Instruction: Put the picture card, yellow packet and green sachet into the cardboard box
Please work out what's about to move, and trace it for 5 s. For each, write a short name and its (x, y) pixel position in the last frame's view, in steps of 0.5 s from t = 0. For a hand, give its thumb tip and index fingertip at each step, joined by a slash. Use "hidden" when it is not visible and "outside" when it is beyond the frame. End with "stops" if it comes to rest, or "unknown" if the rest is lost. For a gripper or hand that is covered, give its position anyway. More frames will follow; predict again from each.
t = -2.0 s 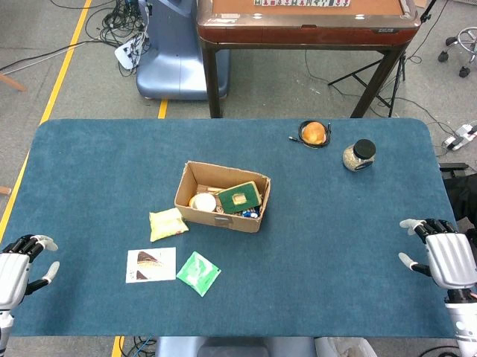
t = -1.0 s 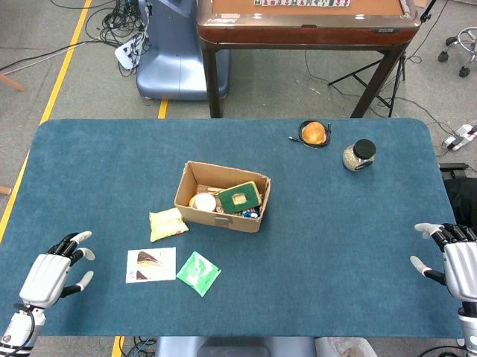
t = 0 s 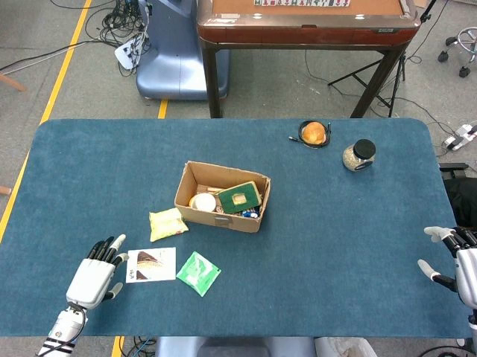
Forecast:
left robot hand: (121, 284)/(127, 257) (129, 286)/(135, 261) (133, 287)/(140, 262) (133, 286)/(141, 261) (133, 286)/(140, 261) (134, 285)/(139, 262) (134, 285)/(140, 263) (137, 284)/(142, 266) (140, 281)/(145, 268) (142, 276)/(147, 268) (141, 269)/(145, 264)

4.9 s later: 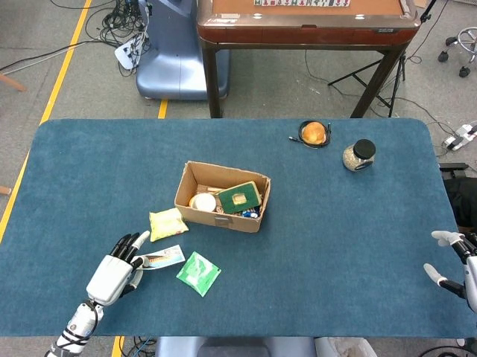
white picture card: (160, 258) (154, 266) (147, 274) (147, 256) (163, 233) (179, 205) (197, 192) (210, 192) (214, 195) stops
left robot hand: (142, 270)/(146, 265) (138, 264)/(141, 262) (136, 263)/(139, 260) (135, 245)/(138, 243) (150, 220)/(153, 218) (166, 192)/(169, 189) (185, 178)/(188, 175) (200, 178)/(203, 170) (201, 189)/(206, 160) (189, 211)/(195, 182) (160, 229)/(166, 206)

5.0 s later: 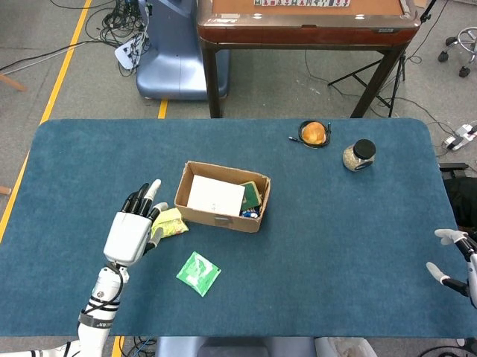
yellow packet: (168, 224) (168, 224) (168, 224) (168, 224) (168, 224) (168, 224) (168, 224) (168, 224) (165, 220) (152, 221) (143, 207)
left robot hand: (160, 229)/(166, 206) (138, 235)/(139, 201) (134, 240)/(133, 210) (146, 241)/(146, 210) (151, 238)/(150, 208) (154, 237)/(154, 209) (155, 237)/(154, 213) (156, 237)/(154, 220) (151, 229)/(149, 219) (137, 232)/(135, 221) (126, 219)/(124, 207)
right robot hand: (428, 263)/(436, 232) (429, 264)/(438, 233) (428, 265)/(436, 234) (433, 267)/(443, 236) (435, 280)/(445, 249) (435, 288)/(444, 257) (435, 288)/(444, 257) (435, 286)/(444, 255) stops

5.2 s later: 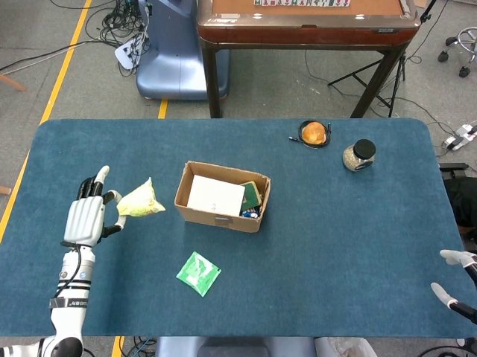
yellow packet: (140, 201) (186, 193) (206, 198) stops
left robot hand: (123, 214)/(121, 202) (169, 202)/(168, 190) (190, 211)/(189, 167) (172, 236)/(173, 192) (153, 267)/(161, 230) (149, 287)/(169, 254) (156, 292)/(182, 258) (171, 295)/(195, 265) (181, 292)/(204, 263) (183, 288)/(205, 261) (182, 287)/(202, 260)
right robot hand: (432, 284)/(441, 253) (432, 283)/(440, 252) (431, 284)/(439, 252) (433, 283)/(442, 252) (440, 283)/(451, 252) (444, 288)/(456, 256) (446, 298)/(459, 267) (458, 315)/(472, 285) (466, 322)/(476, 292) stops

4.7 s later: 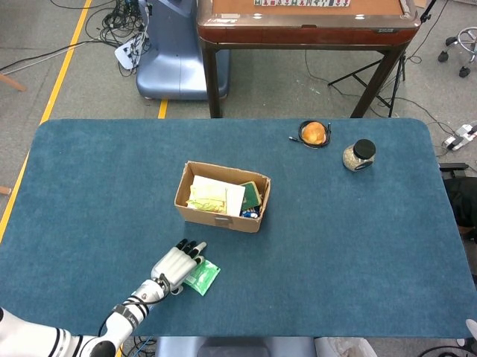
green sachet: (199, 274) (198, 274) (199, 274) (199, 273) (197, 278) (193, 274) (186, 249) (192, 221) (217, 205) (234, 193) (235, 195)
left robot hand: (182, 288)/(203, 260) (182, 286)/(201, 260) (185, 283)/(201, 263) (187, 279)/(196, 266) (186, 276)/(193, 268) (182, 269)/(188, 262) (173, 242)/(178, 235) (177, 216)/(182, 208) (203, 200)/(207, 193) (219, 188)/(225, 180) (221, 187)/(227, 150)
right robot hand: (467, 321)/(476, 291) (467, 321)/(476, 290) (465, 320)/(476, 289) (464, 319)/(476, 288) (463, 317)/(476, 287) (462, 316)/(476, 285) (452, 313)/(467, 283) (438, 309)/(448, 278) (432, 306)/(440, 275) (430, 304)/(438, 273) (429, 303)/(437, 272)

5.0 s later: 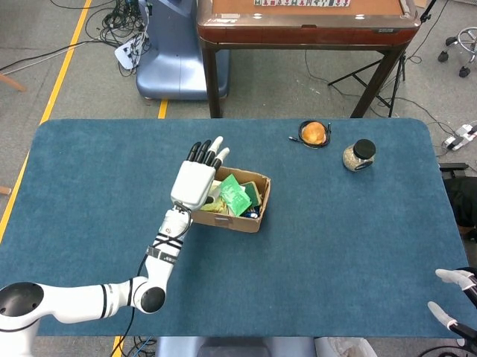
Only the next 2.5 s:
left robot hand: (221, 187)/(227, 150) (186, 199)/(192, 152) (136, 225)/(140, 182) (101, 251)/(103, 213) (72, 263)/(70, 236) (57, 268)/(55, 242)
right robot hand: (429, 303)/(437, 272) (427, 300)/(434, 268) (426, 292)/(434, 260) (419, 265)/(425, 234) (418, 254)/(421, 222) (420, 250)/(423, 219)

